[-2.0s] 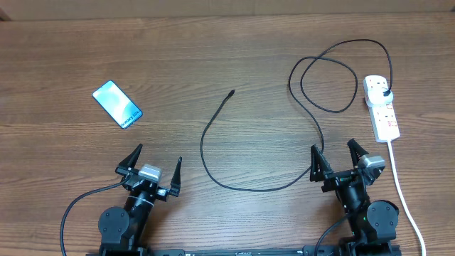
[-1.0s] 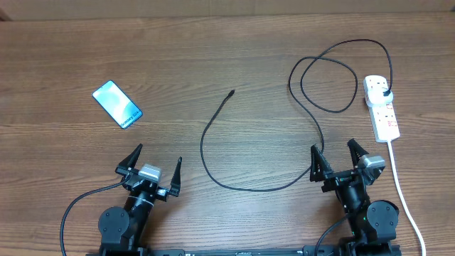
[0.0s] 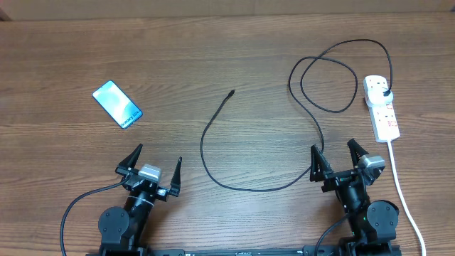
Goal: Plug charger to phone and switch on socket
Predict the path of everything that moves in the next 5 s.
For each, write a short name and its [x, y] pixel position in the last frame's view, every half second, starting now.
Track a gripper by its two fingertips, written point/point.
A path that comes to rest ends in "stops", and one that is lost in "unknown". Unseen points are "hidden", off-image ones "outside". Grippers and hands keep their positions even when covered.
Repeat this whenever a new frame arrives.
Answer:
robot's left gripper: [142, 145]/[179, 157] [142, 146]/[179, 157] [138, 143]/[176, 155] [137, 136]/[176, 148] [136, 119]/[175, 130] [140, 104]/[178, 116] [148, 115]/[183, 127] [144, 99]/[180, 101] [115, 95]/[153, 81] [96, 114]/[126, 93] [107, 118]/[135, 99]

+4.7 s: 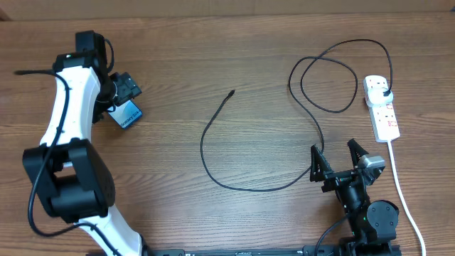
blue-screen smartphone: [117, 105] [117, 105] [117, 105] [117, 105] [117, 105] [117, 105] [117, 105] [117, 105] [115, 106] [118, 116] [119, 117]
robot's left gripper: [103, 116]/[132, 96] [104, 116]/[131, 96] [104, 117]/[128, 95] [108, 121]/[132, 100] [108, 119]/[131, 98] [108, 117]/[131, 96] [110, 113]/[134, 93] [107, 114]/[131, 94] [108, 117]/[129, 100] [111, 127]/[132, 111] [110, 130]/[135, 111]

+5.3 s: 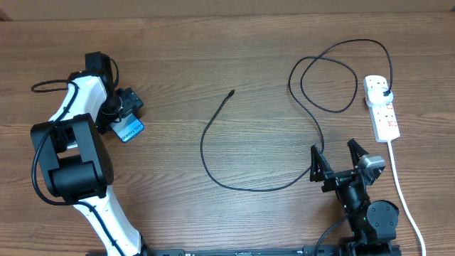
blue-screen smartphone: [119, 117] [119, 117] [119, 117] [119, 117] [121, 116] [129, 113] [140, 109] stops
robot's left gripper: [111, 129]/[136, 110] [111, 129]/[136, 110] [110, 130]/[133, 109] [111, 129]/[133, 111] [113, 129]/[135, 111] [117, 126]/[140, 111] [130, 118]/[158, 109] [131, 115]/[158, 104] [132, 119]/[156, 106] [132, 125]/[159, 110] [129, 117]/[155, 102]

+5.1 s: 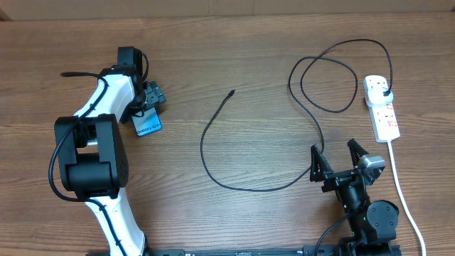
robot's left gripper: [129, 116]/[155, 102] [130, 117]/[154, 103] [132, 121]/[155, 109] [132, 124]/[157, 113] [129, 123]/[157, 113] [128, 121]/[158, 113] [128, 121]/[159, 113] [130, 121]/[160, 113] [130, 120]/[160, 113] [130, 122]/[161, 115] [131, 126]/[159, 114]

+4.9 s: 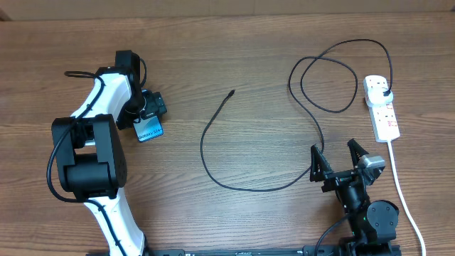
blue-screen smartphone: [144, 116] [144, 116] [144, 116] [144, 116] [144, 116] [144, 116] [144, 116] [145, 116] [147, 113] [148, 100] [149, 90]
robot's left gripper: [131, 126]/[160, 115] [132, 126]/[159, 114] [131, 123]/[159, 111] [131, 123]/[158, 112] [131, 123]/[159, 112] [131, 123]/[159, 112] [132, 122]/[157, 112] [134, 122]/[156, 113] [137, 114]/[159, 104] [139, 111]/[161, 101] [144, 86]/[168, 77]

